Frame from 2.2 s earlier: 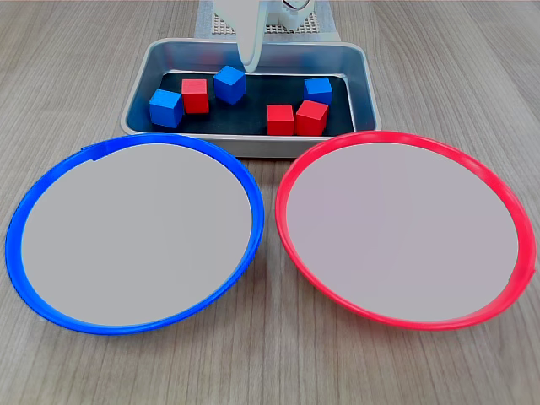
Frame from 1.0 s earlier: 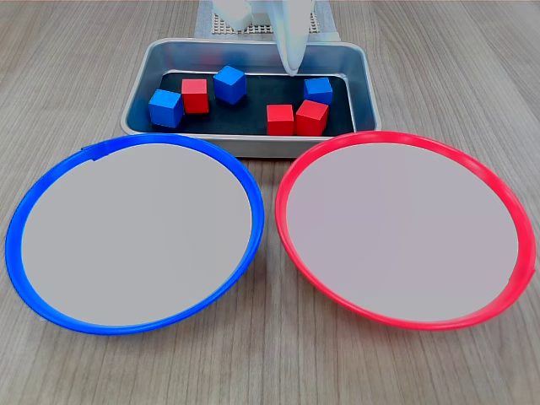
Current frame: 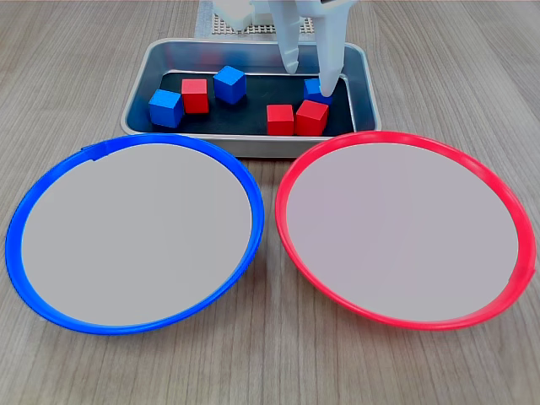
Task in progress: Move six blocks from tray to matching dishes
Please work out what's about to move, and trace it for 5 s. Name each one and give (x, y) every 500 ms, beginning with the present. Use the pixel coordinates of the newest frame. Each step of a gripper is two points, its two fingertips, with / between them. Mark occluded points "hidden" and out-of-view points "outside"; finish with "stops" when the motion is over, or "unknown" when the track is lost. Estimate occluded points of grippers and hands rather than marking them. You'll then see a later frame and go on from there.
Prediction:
blue block: (318, 92) (309, 72) (231, 138) (154, 236) (135, 267) stops
red block: (280, 120) (280, 120) (280, 120) (280, 120) (281, 120) (278, 118) (338, 178) (444, 281) (387, 247) stops
red block: (311, 118) (311, 118) (311, 118) (311, 118) (311, 118) (312, 118) (314, 118) (318, 116) (318, 116) (315, 116) (337, 160)
white robot gripper: (327, 95)/(292, 73) (320, 89)/(298, 69) (232, 157)/(228, 132) (208, 122)/(211, 105) (263, 106)/(252, 86) (282, 135)/(269, 112) (326, 151)/(304, 131) (402, 179)/(361, 156) (316, 102)/(286, 76) (329, 122)/(288, 100) (360, 154)/(313, 129)

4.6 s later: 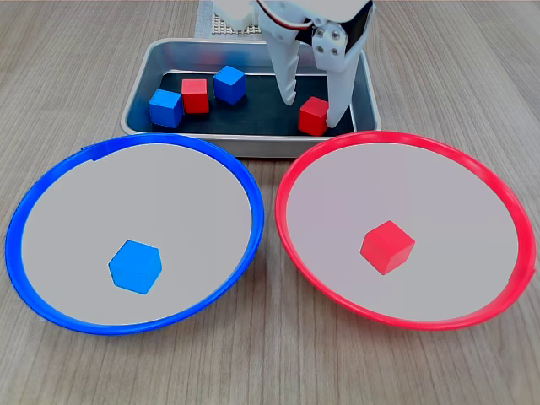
red block: (387, 247) (387, 247) (394, 252) (407, 262) stops
red block: (315, 116) (342, 171) (373, 217) (390, 224) stops
blue block: (229, 85) (229, 85) (229, 85) (229, 85) (225, 88) (200, 100) (175, 112) (167, 197) (168, 251) stops
red block: (195, 96) (195, 96) (195, 96) (195, 96) (195, 96) (195, 96) (195, 96) (195, 96) (195, 96) (195, 96) (212, 78)
white robot gripper: (332, 127)/(289, 105) (368, 160)/(319, 135) (376, 168)/(334, 143) (299, 104)/(274, 86) (244, 75)/(216, 55) (208, 100)/(196, 79) (172, 126)/(177, 103) (159, 131)/(168, 108) (179, 98)/(184, 79) (198, 101)/(196, 77) (212, 91)/(213, 71)

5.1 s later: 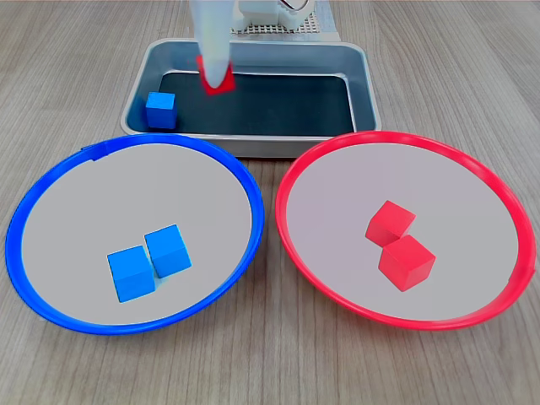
red block: (390, 224) (401, 229) (408, 232) stops
blue block: (168, 251) (168, 251) (168, 251) (168, 251) (168, 251) (168, 251) (171, 254) (174, 258) (177, 262) stops
red block: (216, 73) (308, 170) (364, 228) stops
blue block: (161, 111) (161, 111) (161, 111) (163, 105) (168, 91) (173, 78) (160, 124) (143, 186) (129, 235) stops
white robot gripper: (215, 87)/(217, 68) (253, 113)/(252, 92) (224, 102)/(226, 81) (151, 66)/(159, 48) (159, 76)/(167, 58) (166, 85)/(176, 67) (194, 67)/(202, 58) (227, 42)/(232, 43) (257, 33)/(259, 40) (245, 68)/(247, 74) (245, 68)/(247, 74)

